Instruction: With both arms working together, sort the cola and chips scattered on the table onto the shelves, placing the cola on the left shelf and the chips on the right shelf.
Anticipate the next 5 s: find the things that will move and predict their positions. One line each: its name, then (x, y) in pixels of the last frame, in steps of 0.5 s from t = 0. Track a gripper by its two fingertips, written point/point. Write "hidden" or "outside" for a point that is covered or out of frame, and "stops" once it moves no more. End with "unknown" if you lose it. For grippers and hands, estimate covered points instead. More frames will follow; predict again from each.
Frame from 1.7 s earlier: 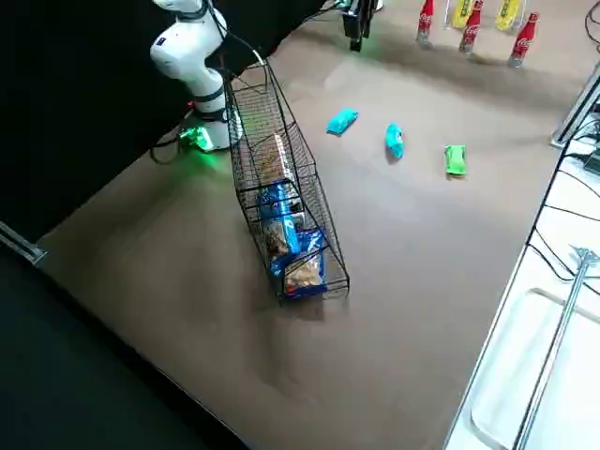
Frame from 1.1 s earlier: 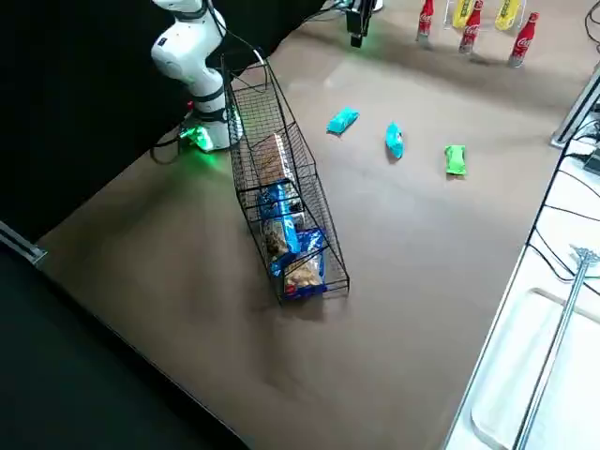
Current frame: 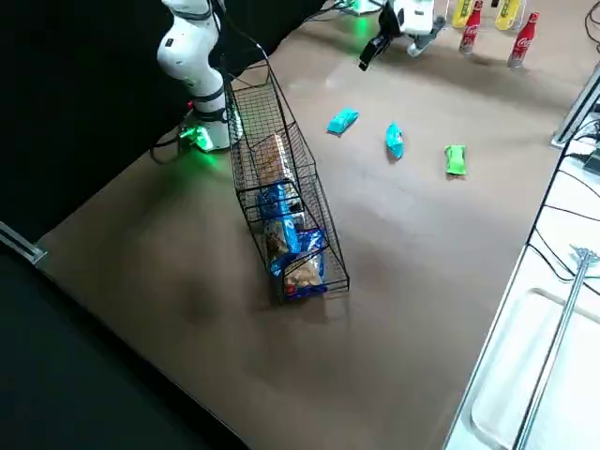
red cola bottle: (523, 40) (523, 40) (523, 40) (523, 40) (524, 40) (524, 40) (525, 39) (524, 12) hidden hidden hidden
robot's left gripper: (497, 5)/outside outside (534, 14)/(539, 4) (535, 18)/(537, 10) (532, 21)/(534, 14) (532, 21)/(533, 17) (536, 18)/(536, 15) outside outside outside outside
robot's right gripper: (363, 69)/(380, 52) (369, 89)/(392, 85) (369, 88)/(391, 84) (375, 88)/(397, 84) (397, 103)/(421, 101) (416, 99)/(442, 96) (423, 105)/(449, 101) (432, 119)/(458, 115) (438, 130)/(465, 126) (450, 158)/(478, 154) (453, 163)/(480, 158)

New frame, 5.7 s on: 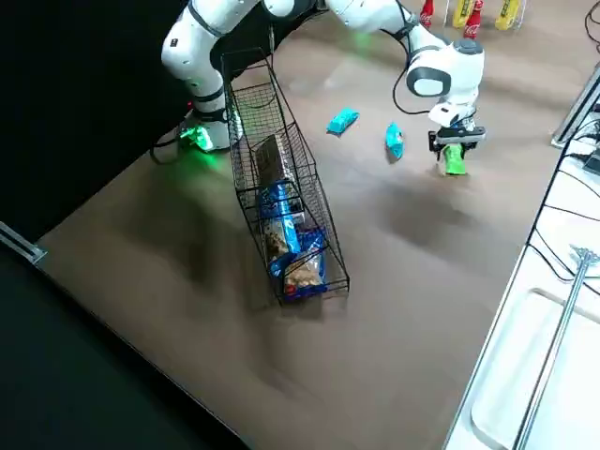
green chip bag: (454, 159) (431, 133) (408, 107) (381, 90) (339, 108) (297, 126) (266, 142) (266, 155) (266, 168) (266, 177) (266, 177)
robot's left gripper: outside outside outside outside outside outside outside (493, 1)/outside (476, 17)/(481, 8) (472, 15)/(475, 8) (474, 13)/(476, 6)
robot's right gripper: (441, 159)/(460, 158) (453, 159)/(459, 158) (436, 135)/(442, 136) (374, 84)/(381, 85) (293, 103)/(301, 104) (257, 118)/(265, 119) (260, 145)/(269, 145) (256, 155)/(280, 157) (295, 137)/(318, 136) (345, 98)/(368, 100) (364, 103)/(383, 108)

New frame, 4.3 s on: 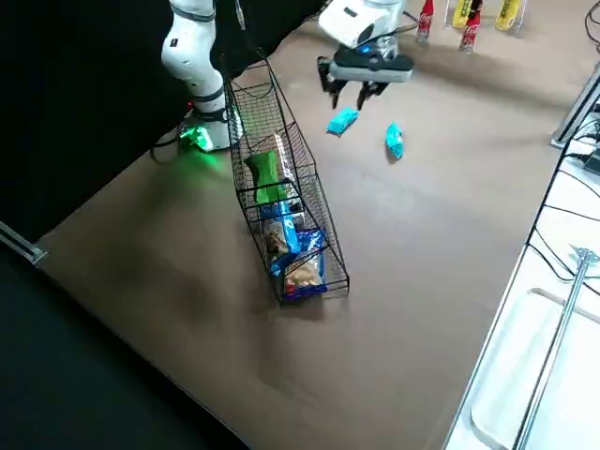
turquoise chip bag: (395, 141) (395, 141) (395, 141) (395, 141) (395, 141) (395, 141) (385, 126) (364, 95) (344, 65) (319, 75) (292, 98)
robot's left gripper: (472, 17)/(476, 9) (473, 14)/(476, 7) (475, 11)/(478, 5) (478, 10)/(481, 4) (479, 9)/(481, 4) (479, 10)/(480, 6) outside outside outside outside outside
robot's right gripper: (334, 106)/(357, 107) (355, 104)/(375, 108) (379, 115)/(398, 121) (390, 126)/(413, 133) (393, 129)/(414, 137) (389, 134)/(409, 142) (393, 141)/(398, 144) (383, 120)/(388, 124) (347, 63)/(354, 67) (294, 71)/(302, 75) (264, 87)/(273, 90)

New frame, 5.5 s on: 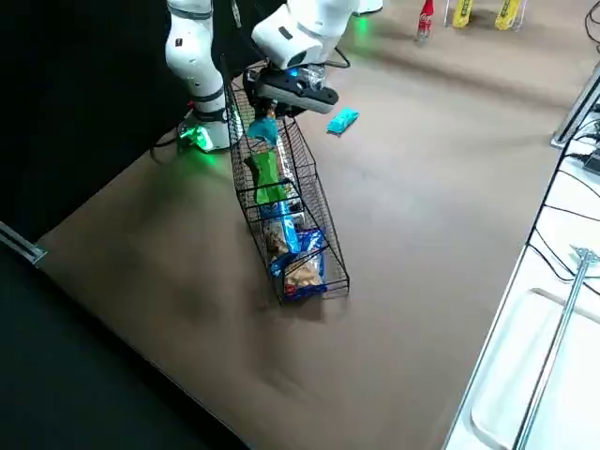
robot's right gripper: (260, 120)/(271, 123) (261, 113)/(283, 119) (283, 64)/(305, 69) (307, 63)/(331, 68) (338, 90)/(362, 97) (351, 99)/(372, 106) (346, 104)/(365, 116) (343, 111)/(359, 125) (334, 110)/(348, 124) (338, 113)/(346, 122) (341, 118)/(344, 121)

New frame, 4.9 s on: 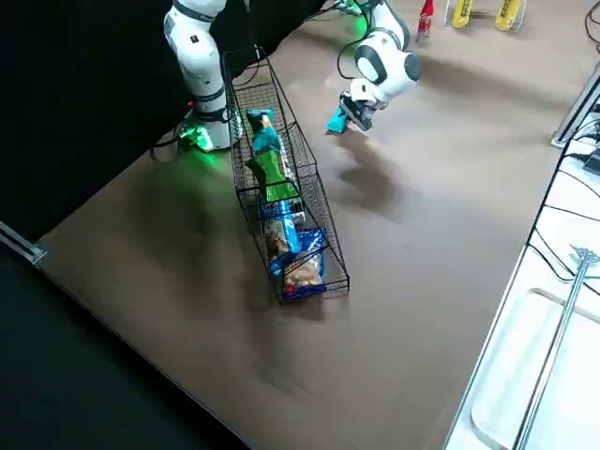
turquoise chip bag: (340, 119) (341, 89) (341, 59) (307, 47) (288, 47) (274, 49) (266, 57) (266, 66) (272, 71) (271, 75) (263, 80)
red cola bottle: (426, 19) (426, 19) (426, 19) (426, 19) (426, 19) (426, 19) (426, 18) (430, 16) (436, 12) (440, 9) hidden
robot's left gripper: outside outside (436, 1)/outside (432, 2)/outside (428, 3)/outside (427, 1)/outside (426, 1)/outside (425, 0)/outside outside outside outside
robot's right gripper: (341, 117)/(344, 120) (350, 103)/(353, 107) (338, 52)/(343, 57) (306, 40)/(311, 45) (274, 29)/(280, 34) (269, 41)/(275, 45) (265, 52)/(272, 56) (268, 67)/(275, 70) (286, 70)/(293, 73) (269, 65)/(275, 68) (263, 73)/(269, 77)

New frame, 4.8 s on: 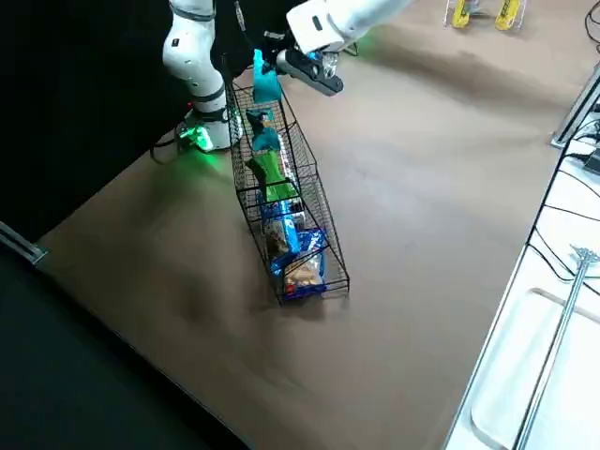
turquoise chip bag: (265, 78) (260, 83) (254, 89) (249, 93) stops
robot's right gripper: (265, 71)/(271, 74) (259, 74)/(269, 80) (257, 73)/(276, 84) (288, 77)/(310, 81) (348, 79)/(366, 73) (365, 67)/(378, 54) (362, 63)/(384, 38) (363, 64)/(383, 41) (369, 74)/(387, 52) (359, 63)/(377, 41) (358, 62)/(376, 40)

